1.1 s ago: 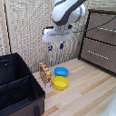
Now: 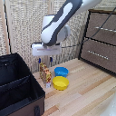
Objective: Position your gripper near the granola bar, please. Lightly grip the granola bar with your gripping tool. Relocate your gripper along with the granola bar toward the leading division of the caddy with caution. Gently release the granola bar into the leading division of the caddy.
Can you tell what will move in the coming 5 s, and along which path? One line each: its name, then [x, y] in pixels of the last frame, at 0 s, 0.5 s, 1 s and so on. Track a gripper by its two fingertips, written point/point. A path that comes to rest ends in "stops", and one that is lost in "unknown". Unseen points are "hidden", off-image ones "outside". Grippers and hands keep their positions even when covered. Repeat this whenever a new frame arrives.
granola bar box: [45, 75] [45, 75] [45, 75] [46, 75] [45, 75] [46, 66] [48, 53] [50, 42] [50, 33] [48, 34] [43, 39]
gripper: [51, 61]/[41, 62] [49, 69]/[39, 70] [50, 72]/[40, 73] [50, 72]/[41, 73] [47, 72]/[44, 73] [47, 63]/[44, 64] [49, 49]/[46, 50] [50, 37]/[46, 37] [52, 28]/[48, 27] [51, 31]/[47, 30] [47, 36]/[43, 35]

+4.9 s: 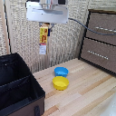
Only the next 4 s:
granola bar box: [44, 38] [39, 43] [33, 52] [24, 62] [17, 68] [14, 74] [11, 78] [8, 82] [11, 89]
gripper: [48, 35]/[44, 34] [44, 39]/[40, 38] [38, 47]/[34, 47] [30, 56]/[26, 56] [24, 61]/[20, 60] [23, 67]/[20, 66] [19, 71]/[16, 69] [15, 78]/[13, 76] [18, 84]/[16, 82]

